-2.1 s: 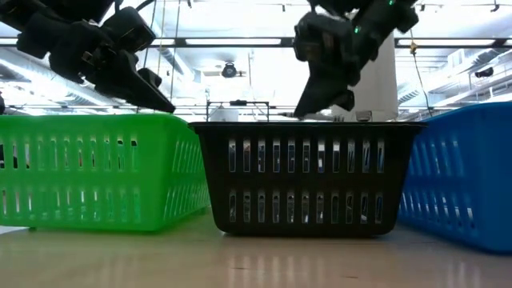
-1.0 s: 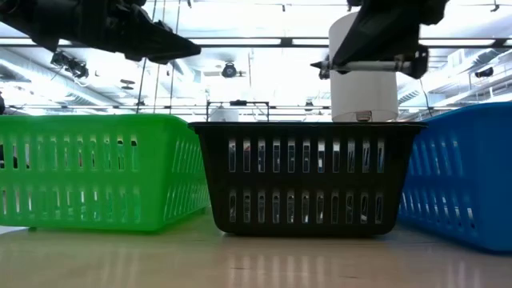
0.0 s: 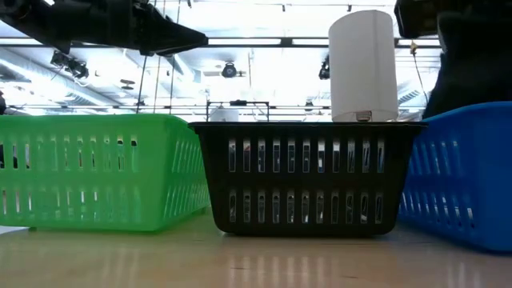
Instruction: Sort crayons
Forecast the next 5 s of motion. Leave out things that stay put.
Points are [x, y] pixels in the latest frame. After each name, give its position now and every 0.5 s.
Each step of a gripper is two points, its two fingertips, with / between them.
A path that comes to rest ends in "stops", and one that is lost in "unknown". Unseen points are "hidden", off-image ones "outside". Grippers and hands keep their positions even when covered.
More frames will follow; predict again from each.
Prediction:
robot's left gripper: [207, 40]/[203, 37] [207, 40]/[203, 37] [205, 49]/[201, 46] [190, 93]/[186, 88] [177, 115]/[173, 109] [166, 129]/[163, 123] [166, 129]/[163, 123] [166, 129]/[163, 123] [166, 130]/[162, 124] [164, 132]/[160, 126] [163, 133]/[159, 128]
robot's right gripper: [427, 133]/[428, 136] [431, 155]/[434, 162] [420, 112]/[422, 123] [354, 108]/[357, 113] [324, 122]/[326, 124] [313, 134]/[314, 135] [362, 174]/[362, 172] [411, 182]/[412, 180] [412, 188]/[414, 186] [413, 185]/[416, 184] [420, 197]/[422, 196]

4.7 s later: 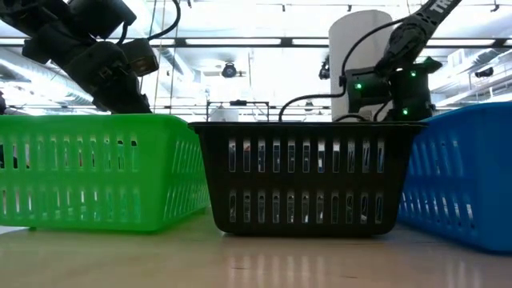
white marker with dark tip: hidden hidden hidden hidden [362, 102] [396, 117] hidden hidden hidden hidden hidden
robot's left gripper: [162, 133]/[159, 128] [163, 133]/[159, 128] [163, 133]/[160, 127] [179, 115]/[175, 109] [192, 88]/[187, 83] [198, 65]/[194, 59] [199, 59]/[196, 52] [199, 62]/[195, 56] [193, 85]/[189, 78] [190, 93]/[185, 87] [189, 94]/[185, 88]
robot's right gripper: [420, 194]/[423, 193] [413, 192]/[414, 192] [374, 171]/[376, 171] [339, 129]/[340, 130] [336, 93]/[338, 97] [370, 113]/[373, 118] [411, 132]/[415, 138] [415, 121]/[421, 134] [414, 119]/[419, 124] [464, 154]/[466, 151] [466, 169]/[468, 165]

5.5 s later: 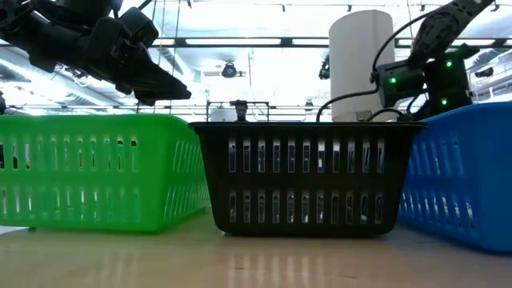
pink crayon: hidden hidden hidden hidden hidden [337, 113] [270, 105] [262, 111] hidden [288, 207] [288, 207]
robot's left gripper: [189, 94]/[185, 88] [189, 94]/[185, 88] [189, 94]/[185, 88] [189, 94]/[185, 88] [189, 95]/[185, 89] [189, 95]/[185, 89] [188, 97]/[184, 91] [188, 97]/[184, 92] [188, 98]/[183, 93] [184, 106]/[179, 102] [182, 110]/[177, 106]
robot's right gripper: [463, 182]/[469, 178] [468, 190]/[477, 187] [463, 194]/[466, 193] [436, 187]/[437, 187] [383, 151]/[385, 152] [326, 106]/[327, 110] [262, 96]/[264, 102] [267, 100]/[270, 107] [276, 109]/[283, 124] [276, 70]/[281, 80] [285, 96]/[291, 103]

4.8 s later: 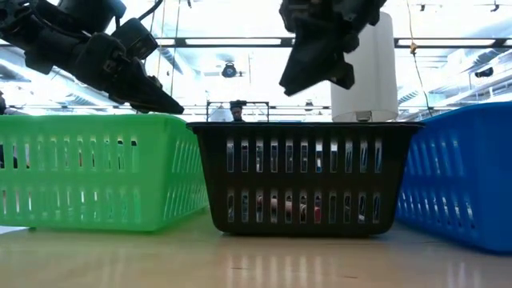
robot's left gripper: [182, 109]/[177, 105] [180, 113]/[175, 109] [170, 141]/[165, 141] [180, 160]/[175, 162] [184, 162]/[180, 162] [192, 185]/[186, 187] [188, 193]/[184, 195] [184, 187]/[184, 187] [191, 142]/[190, 142] [167, 107]/[165, 107] [149, 79]/[147, 79]
robot's right gripper: [284, 87]/[288, 95] [294, 108]/[299, 112] [315, 133]/[319, 132] [285, 116]/[290, 115] [285, 119]/[290, 119] [284, 119]/[289, 118] [282, 116]/[287, 116] [282, 114]/[286, 114] [288, 115]/[293, 114] [294, 119]/[299, 118] [287, 115]/[293, 114]

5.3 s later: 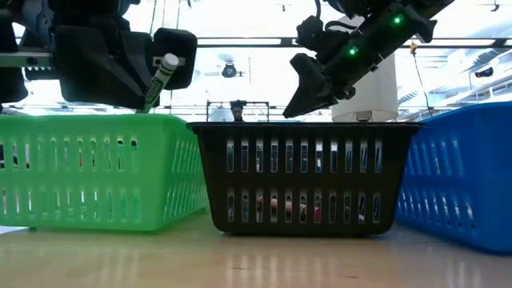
robot's left gripper: [152, 100]/[149, 100] [159, 124]/[136, 128] [184, 95]/[160, 101] [195, 97]/[181, 102] [206, 106]/[197, 110] [211, 111]/[204, 115] [225, 120]/[221, 123] [230, 143]/[226, 146] [217, 171]/[212, 173] [212, 175]/[206, 177] [206, 180]/[201, 183]
robot's right gripper: [285, 114]/[291, 114] [286, 114]/[291, 114] [286, 114]/[291, 114] [286, 114]/[291, 114] [290, 117]/[295, 116] [294, 119]/[298, 118] [302, 107]/[306, 106] [304, 109]/[309, 108] [303, 108]/[308, 107] [301, 106]/[306, 105] [297, 104]/[302, 103]

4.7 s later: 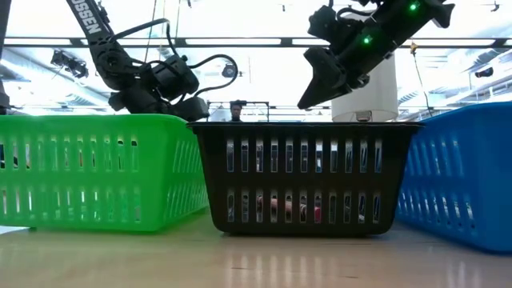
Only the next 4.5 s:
pale yellow-green marker: hidden hidden hidden hidden hidden hidden [196, 119] [189, 106] [136, 77] hidden
robot's left gripper: [210, 177]/[204, 179] [206, 179]/[203, 182] [208, 181]/[203, 183] [210, 191]/[206, 193] [198, 183]/[198, 183] [201, 153]/[201, 153] [198, 122]/[198, 122] [192, 103]/[191, 103] [139, 79]/[138, 79] [165, 150]/[147, 156]
robot's right gripper: [300, 106]/[305, 105] [296, 102]/[301, 102] [293, 100]/[298, 100] [294, 99]/[298, 99] [294, 99]/[298, 99] [298, 99]/[302, 99] [301, 100]/[306, 99] [302, 99]/[307, 98] [296, 94]/[302, 94] [293, 91]/[298, 91]

